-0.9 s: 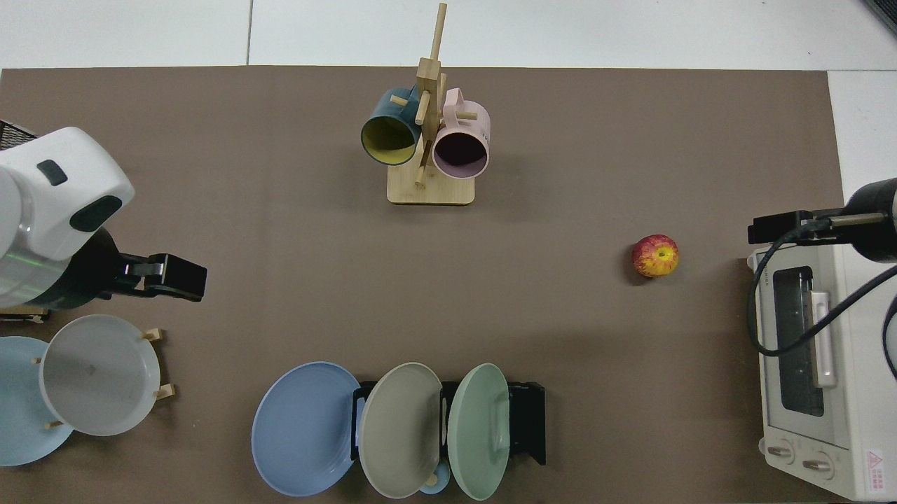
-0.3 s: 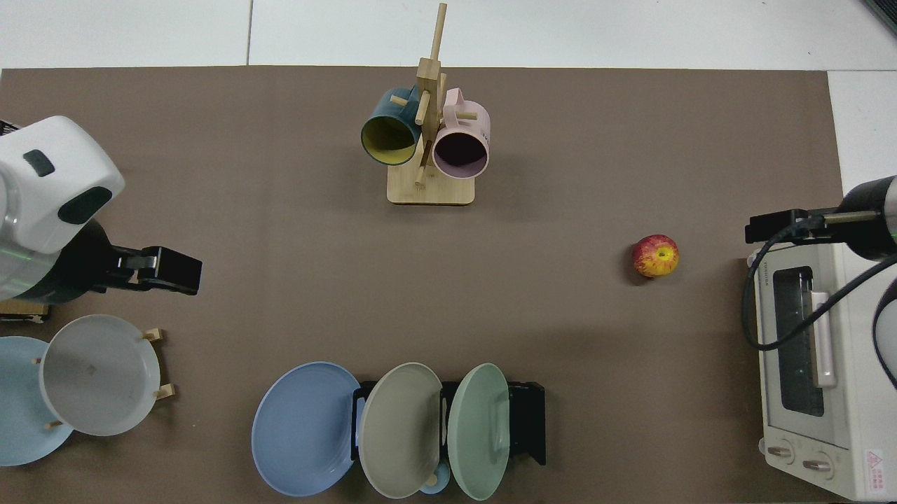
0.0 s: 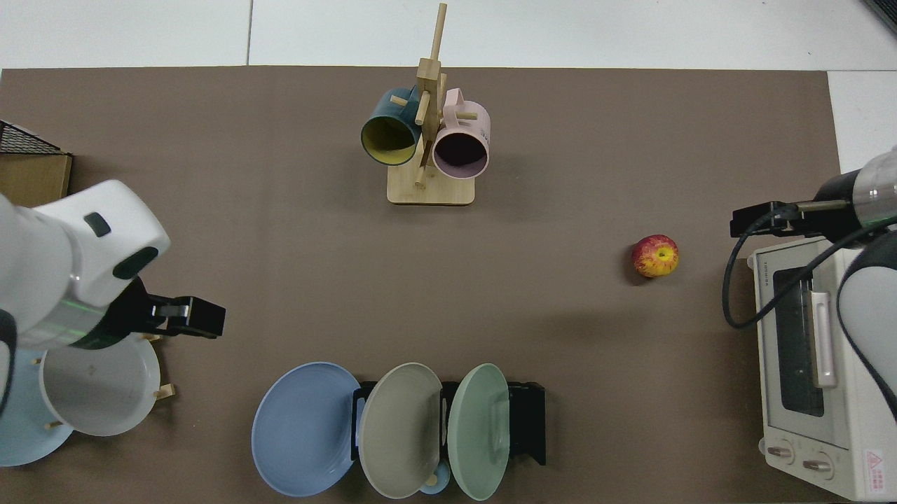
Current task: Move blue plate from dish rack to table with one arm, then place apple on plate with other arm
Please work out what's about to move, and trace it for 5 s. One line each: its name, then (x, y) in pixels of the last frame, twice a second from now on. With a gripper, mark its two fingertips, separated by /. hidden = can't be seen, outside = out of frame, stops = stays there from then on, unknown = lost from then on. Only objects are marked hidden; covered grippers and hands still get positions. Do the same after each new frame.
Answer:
blue plate: (306, 428) (306, 428) (306, 428) (296, 421) (287, 384) (309, 312) (367, 280) (386, 287) stops
red-yellow apple: (655, 256) (655, 256) (655, 256) (657, 254) (670, 246) (704, 235) (733, 235) (696, 240) (591, 253) (482, 287) hidden
robot's left gripper: (212, 329)/(130, 326) (263, 384)/(197, 380) (292, 417)/(234, 412) (283, 425)/(263, 423) (224, 396)/(216, 395) (268, 302)/(262, 302) (327, 286)/(323, 286) (357, 285)/(336, 287) (268, 294)/(240, 291) (211, 266)/(131, 256) (212, 255)/(132, 246)
robot's right gripper: (806, 230)/(737, 230) (733, 228)/(676, 228) (699, 254)/(648, 255) (679, 261)/(635, 262) (679, 254)/(643, 255) (715, 247)/(673, 249) (744, 243)/(697, 246) (715, 249)/(669, 250) (609, 260)/(566, 257) (499, 294)/(459, 290) (429, 297)/(391, 297)

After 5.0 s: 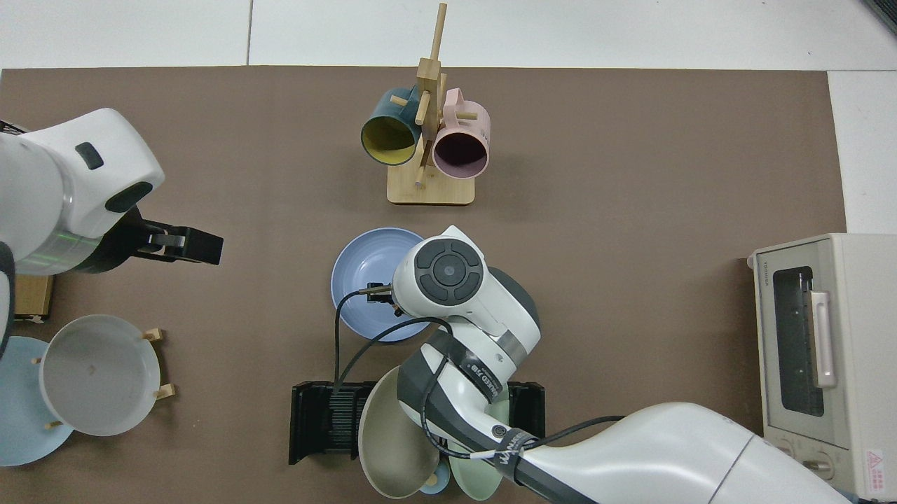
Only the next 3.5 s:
robot's left gripper: (212, 255)/(132, 246) (201, 253)/(120, 244) (186, 250)/(105, 243) (184, 250)/(102, 244) (184, 251)/(103, 244) (184, 252)/(103, 244) (175, 250)/(94, 244) (163, 250)/(82, 246)
robot's right gripper: (428, 297)/(390, 297) (410, 294)/(373, 296) (413, 288)/(362, 292) (431, 260)/(375, 265) (584, 194)/(524, 197) (731, 182)/(666, 176) (819, 221)/(741, 219) (785, 244)/(715, 242)

